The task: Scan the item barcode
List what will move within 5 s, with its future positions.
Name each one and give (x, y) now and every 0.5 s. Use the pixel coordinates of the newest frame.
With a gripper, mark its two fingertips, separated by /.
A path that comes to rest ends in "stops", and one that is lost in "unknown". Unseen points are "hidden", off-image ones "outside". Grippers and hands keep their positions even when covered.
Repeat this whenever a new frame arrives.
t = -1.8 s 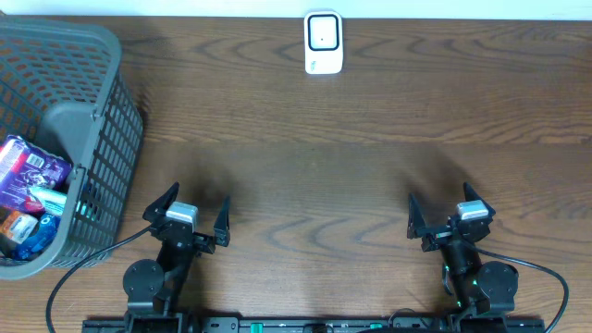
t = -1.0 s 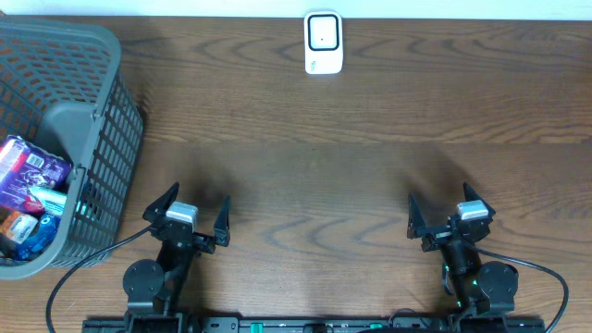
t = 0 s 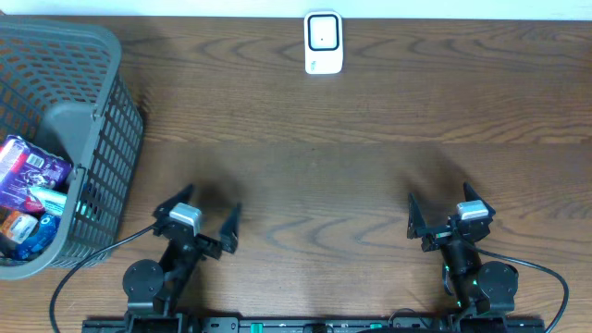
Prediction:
purple packet: (28, 174) (28, 174) (28, 174) (28, 174) (28, 174) (28, 174) (28, 174) (28, 174) (28, 174) (30, 173) (32, 136)
robot's left gripper: (198, 187)/(241, 206) (226, 190)/(261, 231) (172, 182)/(230, 229) (160, 59)/(220, 84) (81, 16)/(150, 23) outside outside outside/(13, 130) outside/(43, 134) (4, 155)/(18, 147) (29, 136)/(31, 135)

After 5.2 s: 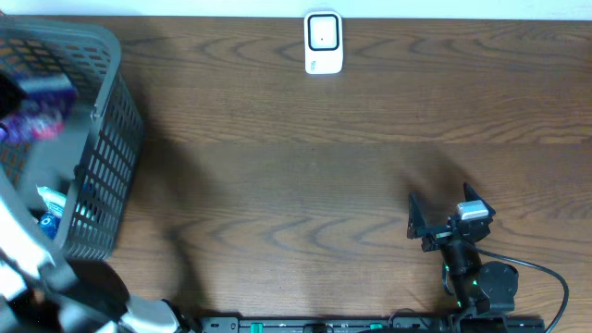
purple packet: (33, 111) (61, 4) (216, 43) (372, 83) (363, 111) (360, 120) stops
light teal packet: (58, 203) (58, 203) (58, 203) (58, 203) (58, 203) (58, 203) (58, 203) (58, 203) (58, 203) hidden (43, 132)
robot's left gripper: (0, 87)/(2, 85) outside (253, 5)/(255, 5) (353, 64)/(354, 65) (331, 85)/(344, 88) (291, 86)/(323, 91) (176, 48)/(222, 44) outside/(19, 94) (18, 217)/(50, 174) (56, 215)/(63, 208) (46, 172)/(47, 170)

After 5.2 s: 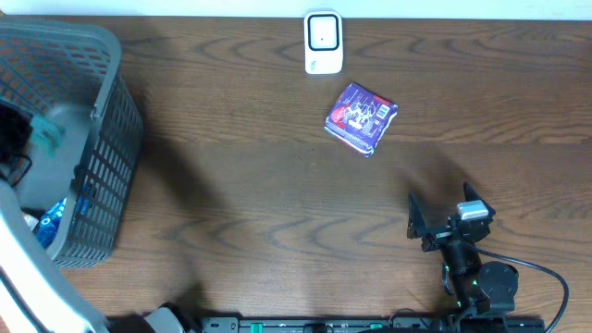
light teal packet: (43, 132) (99, 67) hidden hidden hidden (306, 141) stops
blue Oreo packet: (47, 228) (47, 228) (47, 228) (47, 228) (47, 228) (47, 228) (47, 228) (47, 228) (47, 228) (49, 226) (48, 200)
robot's left gripper: (15, 120)/(15, 119) (114, 69)/(115, 68) (237, 85)/(239, 85) (272, 110)/(304, 116) (244, 76)/(297, 79) (48, 104)/(107, 76) outside/(29, 128) (13, 222)/(39, 178) (51, 227)/(69, 188) (67, 219)/(74, 202) (75, 210)/(76, 207)

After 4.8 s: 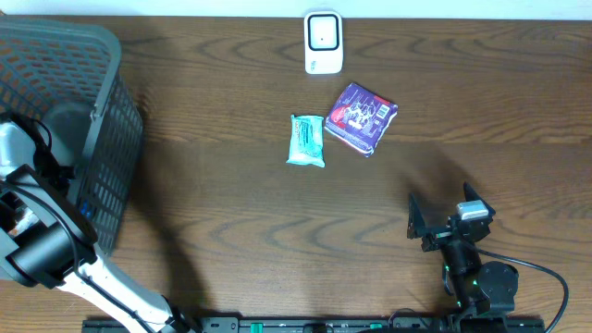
blue Oreo packet: (51, 225) (43, 163) (79, 56) (161, 80) (243, 104) (276, 114) stops
small orange tissue pack: (21, 222) (35, 215) hidden hidden (35, 215) (35, 215) (35, 215) (35, 215) (35, 215) (36, 215) (40, 177)
robot's left gripper: (73, 216)/(74, 214) (33, 153)/(33, 149) (93, 51)/(97, 49) (259, 65)/(264, 66) (269, 95)/(295, 102) (150, 55)/(189, 52) outside/(14, 130) (15, 212)/(36, 179) (31, 215)/(52, 185) (41, 216)/(52, 200) (45, 182)/(46, 180)

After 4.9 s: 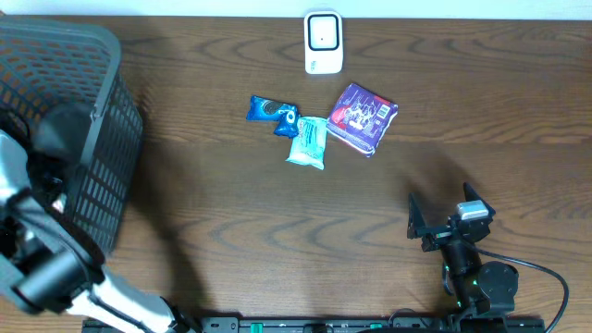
small orange tissue pack: (45, 205) (20, 65) (267, 69) hidden hidden (209, 188) hidden (204, 214) (205, 216) (205, 217) hidden
robot's left gripper: (54, 200)/(55, 199) (39, 73)/(40, 71) (263, 81)/(265, 82) (278, 115)/(290, 118) (227, 140)/(256, 146) (182, 177)/(228, 178) (175, 179)/(219, 179) (181, 193)/(224, 193) (185, 201)/(220, 201) (187, 212)/(226, 207) (198, 223)/(222, 218)

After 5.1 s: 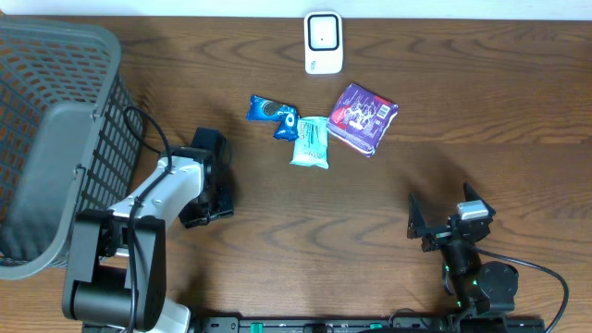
robot's left gripper: (199, 221)/(221, 216) (231, 139)/(249, 133) (261, 112)/(295, 107) (215, 132)/(255, 122) (199, 172)/(241, 160) (198, 177)/(241, 164) stops

